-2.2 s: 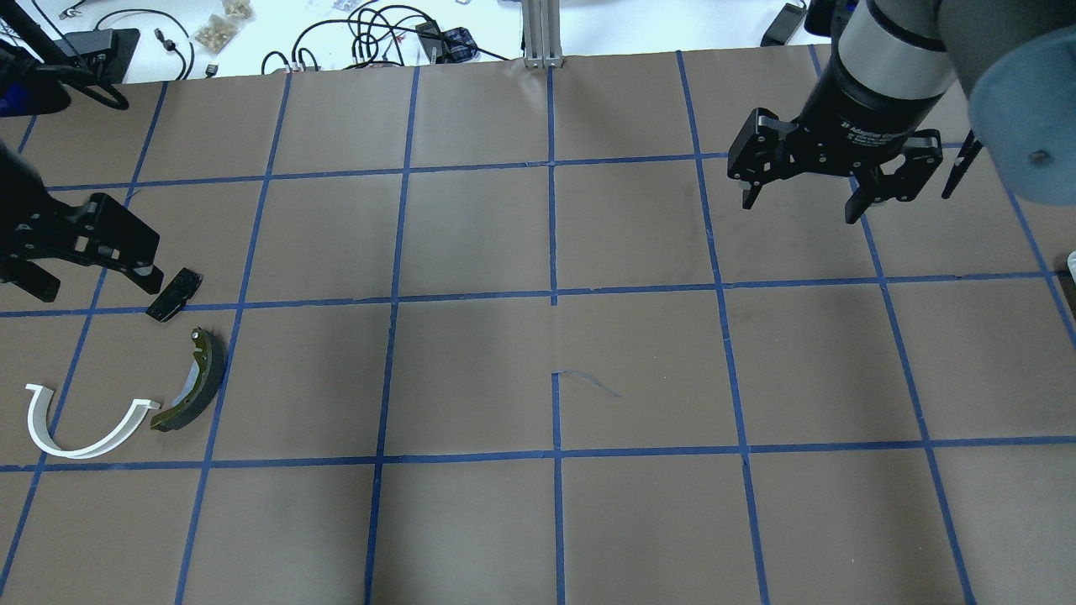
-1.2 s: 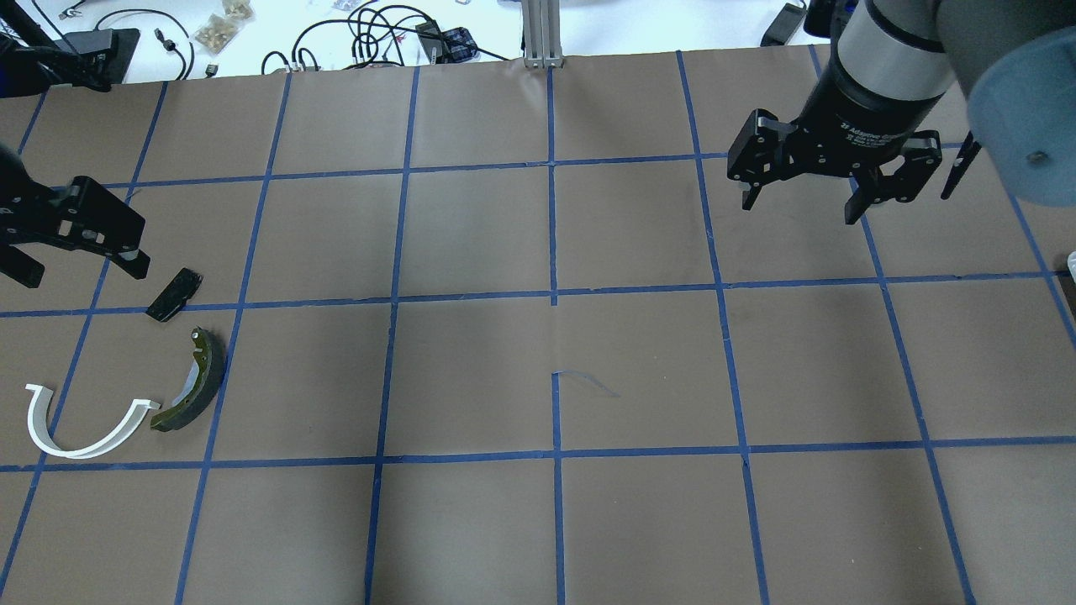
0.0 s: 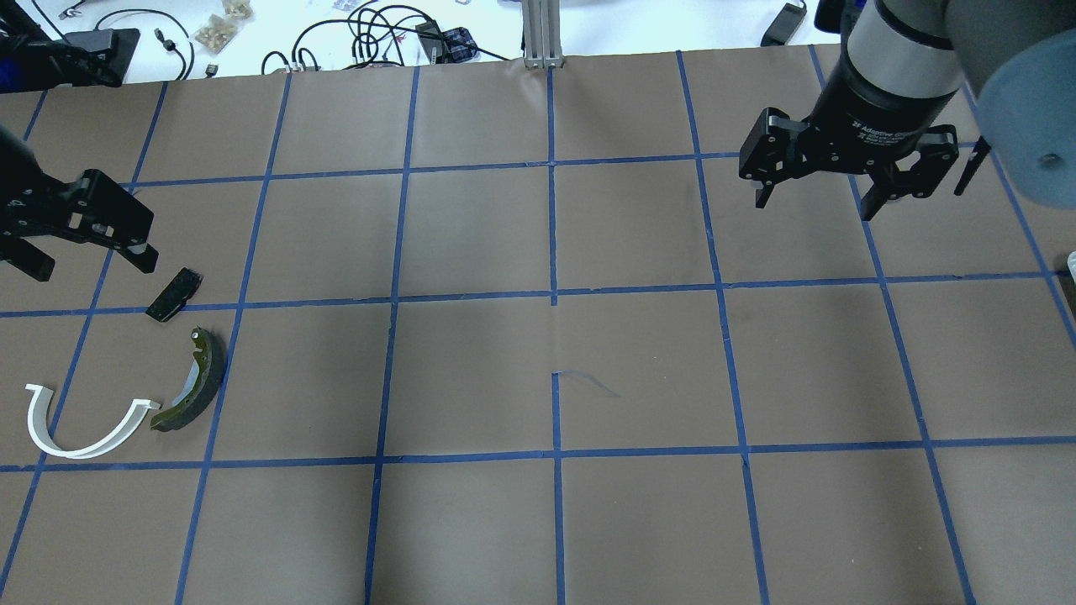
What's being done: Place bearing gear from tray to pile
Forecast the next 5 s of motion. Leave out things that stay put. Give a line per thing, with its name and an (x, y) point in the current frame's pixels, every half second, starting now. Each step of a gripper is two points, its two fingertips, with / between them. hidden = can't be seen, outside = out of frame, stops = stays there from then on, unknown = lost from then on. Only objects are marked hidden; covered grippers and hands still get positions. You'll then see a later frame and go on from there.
robot's left gripper: (85, 288)/(174, 278) (97, 285)/(182, 275) (101, 287)/(186, 277) (157, 280)/(240, 273) (278, 302)/(359, 302) (267, 310)/(347, 313) (233, 290)/(318, 288) (240, 284)/(322, 281) (241, 286)/(323, 283) (242, 287)/(324, 284) (245, 299)/(327, 296)
robot's right gripper: (766, 202)/(865, 210) (797, 210)/(891, 195) (986, 221)/(1060, 184) outside outside outside outside outside outside outside outside

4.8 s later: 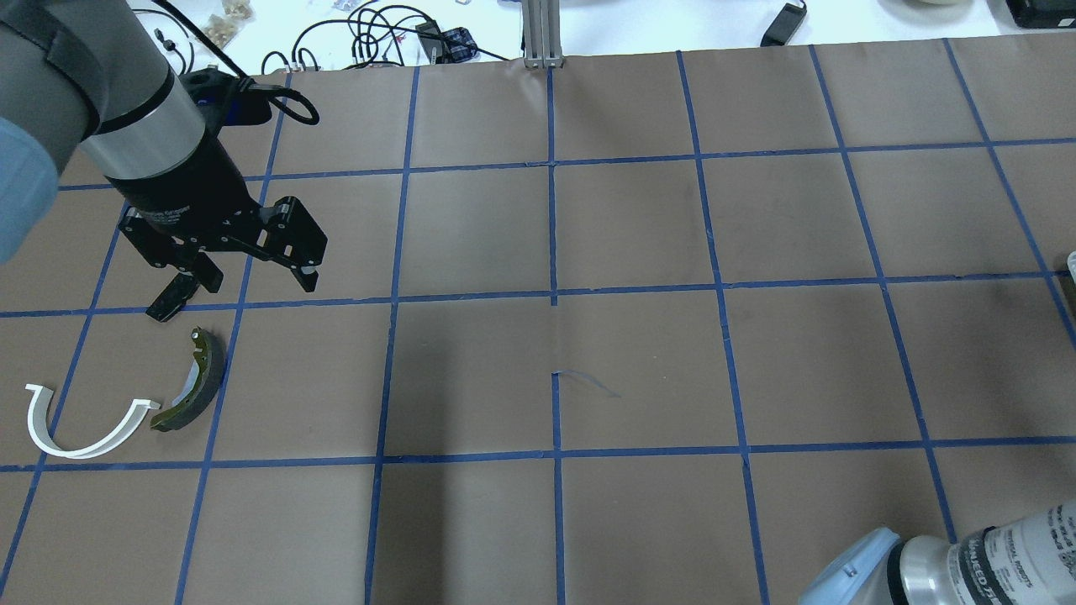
small black bearing gear: hidden hidden (1016, 248) (833, 245) (706, 263) (576, 294) (548, 302) stops
robot's left gripper: (242, 295)/(324, 292) (248, 299)/(329, 296) (247, 300)/(328, 297) (250, 303)/(331, 297) (252, 300)/(333, 293) (251, 299)/(332, 293) (251, 292)/(332, 286) (241, 292)/(323, 287) (265, 289)/(344, 280) (357, 260)/(430, 255) (463, 264)/(527, 264)
robot's right gripper: outside outside (1050, 231)/(1061, 219) (850, 237)/(866, 230) (681, 264)/(698, 262) (566, 293)/(582, 293) (547, 294)/(581, 293) (633, 234)/(695, 231) (827, 214)/(894, 200) (1025, 256)/outside outside

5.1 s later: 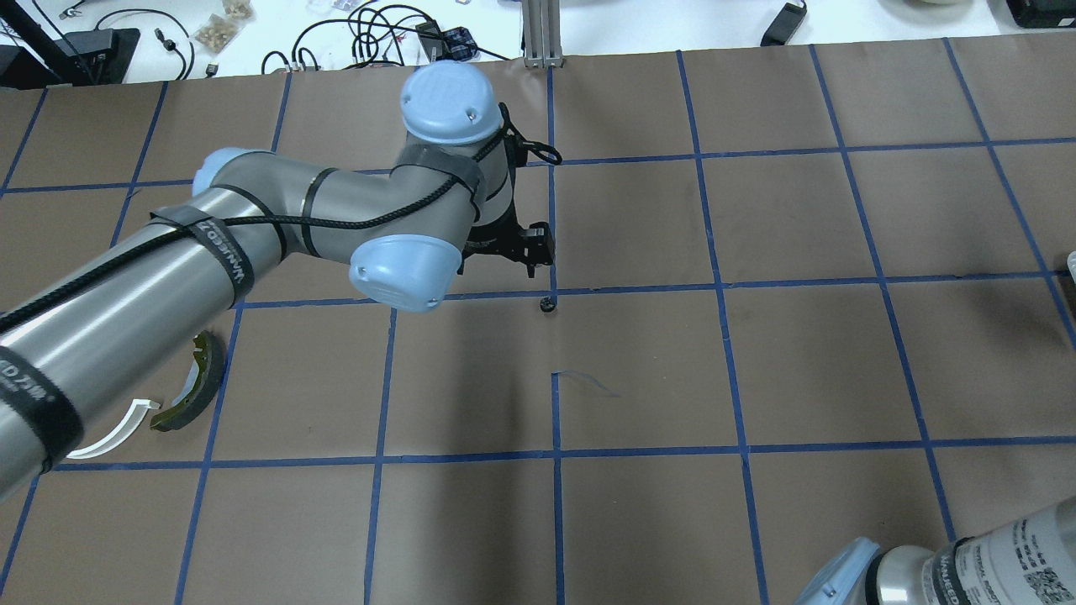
small black bearing gear: (548, 304) (548, 304) (548, 304) (548, 304) (550, 301) (504, 261) (415, 215) (249, 224) (159, 265) (134, 305) (152, 328)
small black bearing gear: hidden hidden hidden hidden hidden hidden (1031, 245) (840, 263) (658, 280) (538, 295) (503, 304)
robot's left gripper: (473, 267)/(537, 268) (513, 283)/(571, 286) (525, 292)/(581, 294) (542, 298)/(580, 299) (554, 295)/(569, 295) (504, 254)/(519, 255) (379, 209)/(394, 209) (258, 229)/(272, 230) (165, 268)/(178, 269) (151, 313)/(164, 314) (176, 335)/(189, 336)
robot's right gripper: outside outside outside outside outside outside (1015, 231)/(1033, 225) (853, 256)/(873, 254) (660, 272)/(678, 273) (530, 293)/(545, 295) (504, 287)/(545, 290)

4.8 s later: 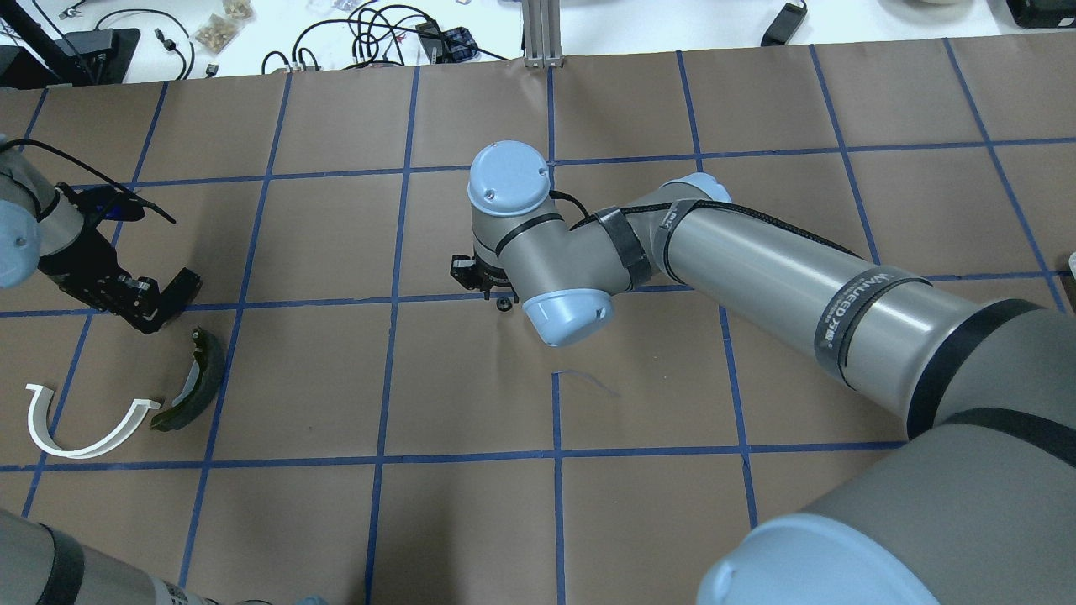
small black bearing gear: (148, 324) (158, 335) (166, 350) (170, 356) (170, 356) (170, 356) (170, 356) (170, 356) hidden hidden hidden
robot's left gripper: (169, 328)/(182, 329) (180, 340)/(193, 341) (151, 327)/(194, 330) (137, 270)/(194, 278) (276, 230)/(338, 229) (404, 247)/(466, 240) (471, 268)/(531, 262) (482, 284)/(537, 280) (486, 294)/(537, 290) (493, 295)/(535, 292) (509, 292)/(528, 290)
robot's right gripper: (509, 295)/(530, 297) (531, 250)/(593, 254) (653, 220)/(737, 216) (695, 233)/(789, 231) (706, 196)/(800, 195) (734, 184)/(828, 183) (739, 184)/(833, 182) (741, 184)/(835, 182) (756, 190)/(853, 185) (759, 187)/(857, 182) (750, 159)/(847, 157)

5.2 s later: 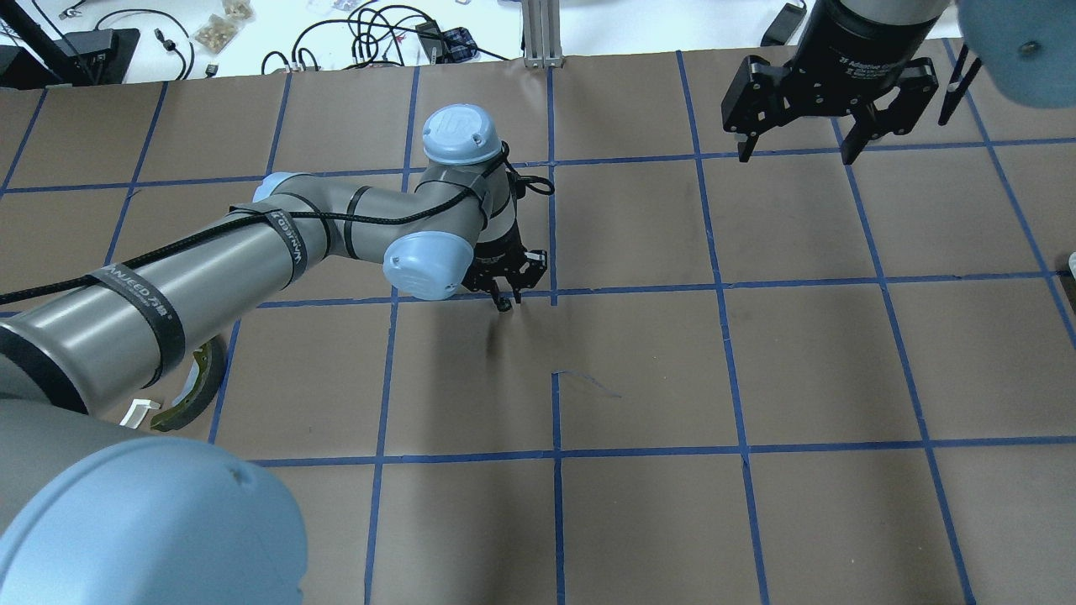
small black bearing gear: (503, 304) (504, 304) (504, 304) (500, 307) (493, 293) (496, 287) (498, 282) (498, 282) (498, 282) (498, 282) (487, 278)
robot's left gripper: (509, 295)/(528, 293) (507, 299)/(526, 298) (505, 303)/(527, 301) (503, 313)/(521, 312) (495, 297)/(495, 297) (461, 262)/(461, 262) (488, 249)/(510, 245) (478, 267)/(532, 260) (475, 275)/(525, 271) (482, 278)/(525, 275) (497, 278)/(511, 276)

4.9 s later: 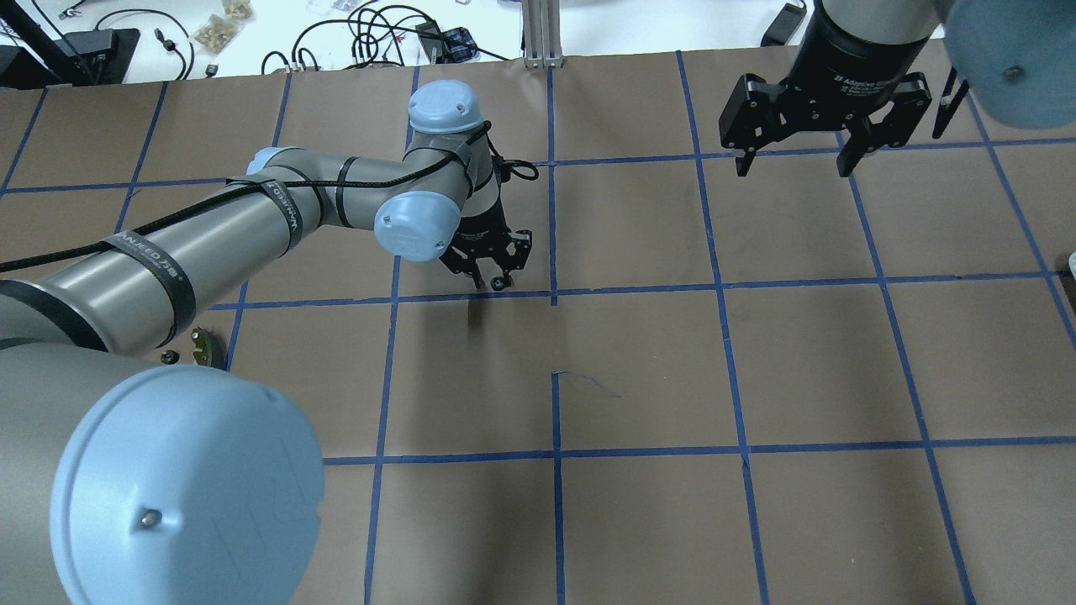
small black bearing gear: (498, 282) (415, 246) (297, 220) (163, 244) (111, 291) (111, 337) (116, 366) (124, 376) stops
robot's left gripper: (498, 279)/(512, 278) (462, 253)/(476, 252) (307, 219)/(322, 218) (159, 256)/(173, 255) (103, 317)/(116, 315) (120, 356)/(133, 353) (139, 367)/(154, 363) (112, 334)/(162, 324) (166, 232)/(227, 218) (275, 199)/(342, 186) (299, 216)/(371, 207)

